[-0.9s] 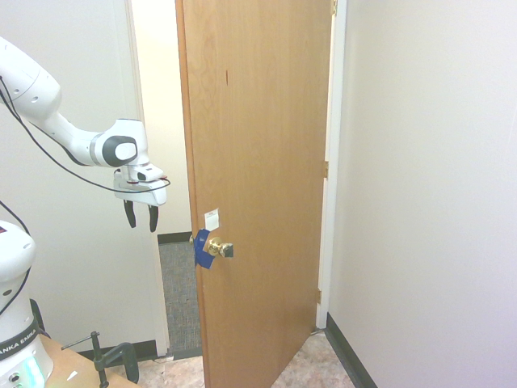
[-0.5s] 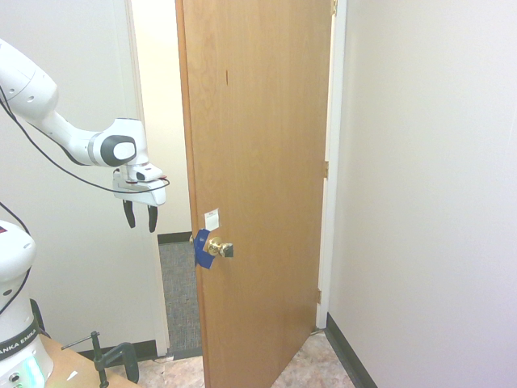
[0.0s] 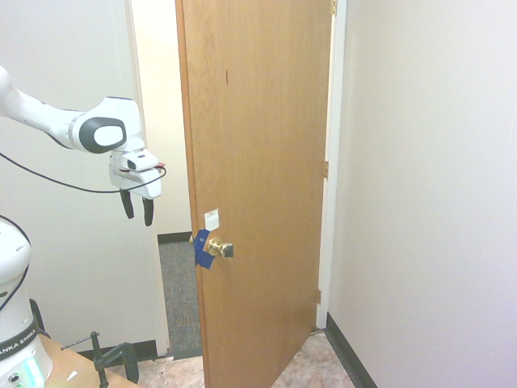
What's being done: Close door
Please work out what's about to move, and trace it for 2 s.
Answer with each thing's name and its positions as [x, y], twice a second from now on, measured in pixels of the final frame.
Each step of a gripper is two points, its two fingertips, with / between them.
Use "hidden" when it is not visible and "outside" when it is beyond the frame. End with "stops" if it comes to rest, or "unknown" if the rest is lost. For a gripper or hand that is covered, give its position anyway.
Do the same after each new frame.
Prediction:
robot gripper: [131, 217]/[149, 225] [166, 220]/[179, 231] [187, 222]/[197, 237] [199, 218]/[209, 232] [212, 214]/[221, 228]

